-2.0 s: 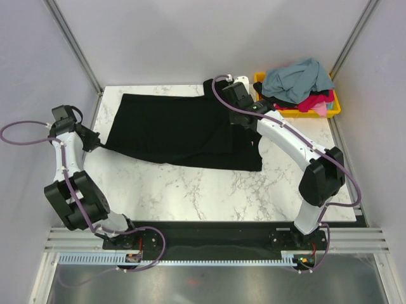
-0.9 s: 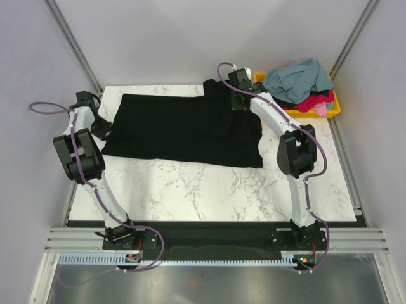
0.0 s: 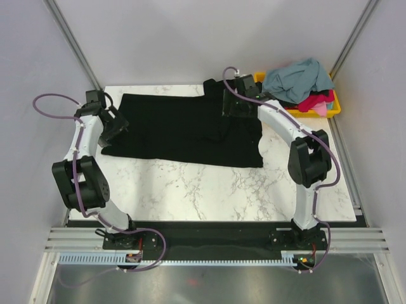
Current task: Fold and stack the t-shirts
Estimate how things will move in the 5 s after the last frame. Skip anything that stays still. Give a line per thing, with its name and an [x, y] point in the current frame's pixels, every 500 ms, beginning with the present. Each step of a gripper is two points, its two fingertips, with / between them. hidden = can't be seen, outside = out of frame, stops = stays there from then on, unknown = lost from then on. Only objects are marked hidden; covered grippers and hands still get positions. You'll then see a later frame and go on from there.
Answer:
black t-shirt: [187, 129] [187, 129] [187, 129] [187, 129] [187, 129] [187, 129] [187, 129] [189, 129] [199, 136] [201, 148] [201, 158]
robot's left gripper: [110, 143]/[125, 130] [112, 149]/[128, 137] [112, 148]/[128, 136] [111, 149]/[127, 137] [102, 164]/[111, 147] [107, 165]/[114, 150] [110, 161]/[116, 149] [115, 150]/[115, 150] [118, 165]/[118, 165] [108, 173]/[109, 171] [98, 179]/[106, 157]
robot's right gripper: [224, 114]/[238, 115] [219, 134]/[227, 134] [212, 119]/[212, 119] [210, 121]/[225, 122] [241, 145]/[259, 151] [246, 154]/[258, 160] [251, 160]/[252, 160] [253, 161]/[253, 161] [273, 154]/[274, 154] [274, 177]/[275, 177] [277, 160]/[292, 174]

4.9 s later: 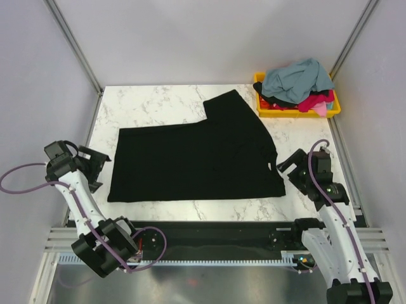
robot's left gripper: [101, 182]/[109, 161] [107, 156]/[119, 138] [130, 157]/[143, 144] [131, 157]/[145, 144] [131, 156]/[144, 144] [114, 125]/[127, 114] [118, 137]/[129, 129] [120, 136]/[128, 130] [123, 124]/[123, 123] [124, 124]/[124, 124] [111, 126]/[111, 126]
robot's right gripper: [277, 166]/[291, 181] [231, 85]/[250, 89] [229, 92]/[246, 94] [229, 93]/[241, 95] [230, 96]/[230, 96] [242, 92]/[242, 92] [239, 94]/[239, 94] [239, 96]/[239, 96] [238, 96]/[238, 96] [238, 96]/[238, 96] [248, 93]/[248, 93]

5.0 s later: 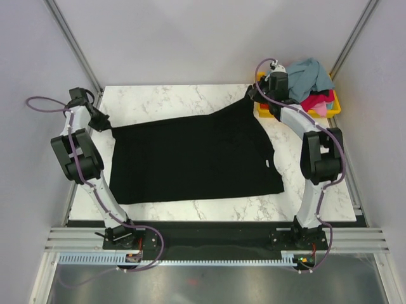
black t-shirt: [198, 157] [196, 162] [196, 166] stops
robot's left gripper: [111, 127]/[111, 127] [115, 136]/[115, 136] [111, 144]/[111, 144] [112, 154]/[112, 154] [104, 163]/[112, 151] [111, 148]/[121, 138] [115, 148]/[125, 138] stops
robot's right gripper: [250, 93]/[250, 93] [256, 112]/[256, 112] [263, 124]/[263, 124] [265, 149]/[265, 149] [262, 158]/[277, 165] [239, 140]/[251, 142] [238, 147]/[240, 147] [239, 145]/[239, 145] [233, 136]/[245, 136] [235, 141]/[241, 141] [237, 143]/[239, 143]

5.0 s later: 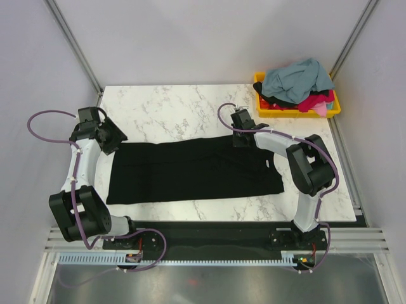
black t-shirt: [196, 169] [196, 169] [196, 169] [196, 170] [195, 169] [192, 165] [192, 163] [199, 155] [201, 153] stops
robot's left gripper: [117, 147]/[126, 138] [117, 147]/[126, 138] [117, 147]/[126, 138] [117, 147]/[126, 138] [143, 152]/[155, 145] [155, 166]/[168, 161] [172, 178]/[183, 172] [198, 195]/[209, 187] [192, 155]/[206, 150] [155, 168]/[170, 163] [153, 188]/[165, 181]
robot's right gripper: [237, 143]/[239, 143] [238, 145]/[238, 145] [230, 166]/[230, 166] [221, 182]/[237, 179] [236, 159]/[255, 160] [224, 161]/[241, 161] [194, 112]/[209, 115] [198, 92]/[209, 99] [200, 93]/[211, 99] [224, 102]/[240, 105] [232, 218]/[245, 216]

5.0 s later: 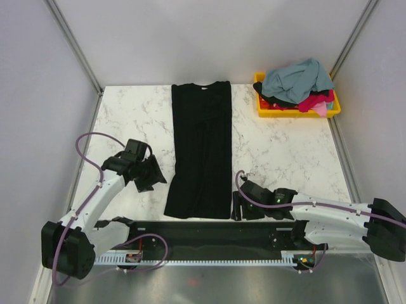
black t-shirt: [202, 152] [202, 152] [203, 152] [206, 153] [207, 154] [207, 154] [207, 153] [206, 137] [206, 131] [206, 128] [206, 126]
robot's left gripper: [153, 188]/[165, 181] [154, 188]/[166, 182] [155, 188]/[166, 181] [163, 209]/[174, 204] [166, 221]/[175, 217] [174, 218]/[175, 218] [180, 209]/[180, 209] [188, 169]/[188, 169] [183, 140]/[183, 140] [182, 131]/[182, 131] [182, 128]/[182, 128]
robot's right gripper: [232, 218]/[245, 216] [223, 213]/[234, 212] [229, 212]/[229, 212] [247, 215]/[247, 215] [248, 215]/[248, 215] [247, 215]/[247, 215] [244, 214]/[244, 214] [238, 165]/[238, 165] [235, 137]/[235, 137] [233, 125]/[233, 125] [232, 126]/[232, 126]

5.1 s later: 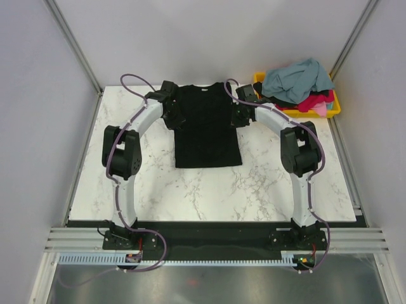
black t-shirt: [206, 126] [206, 125] [206, 125] [206, 125] [206, 124] [206, 124] [206, 124] [206, 125] [207, 131] [205, 144] [204, 143]
robot's left gripper: [182, 130]/[182, 130] [171, 127]/[181, 122] [160, 129]/[172, 122] [173, 151]/[183, 145] [171, 154]/[182, 149] [170, 163]/[182, 158] [175, 164]/[182, 160] [178, 163]/[182, 161] [180, 165]/[180, 165] [178, 173]/[178, 173] [174, 158]/[174, 158]
robot's right gripper: [232, 126]/[232, 126] [227, 115]/[242, 119] [236, 121]/[240, 122] [214, 134]/[216, 135] [207, 120]/[219, 123] [241, 143]/[253, 147] [237, 155]/[242, 157] [239, 159]/[240, 159] [241, 164]/[241, 164] [248, 164]/[248, 164] [246, 147]/[246, 147]

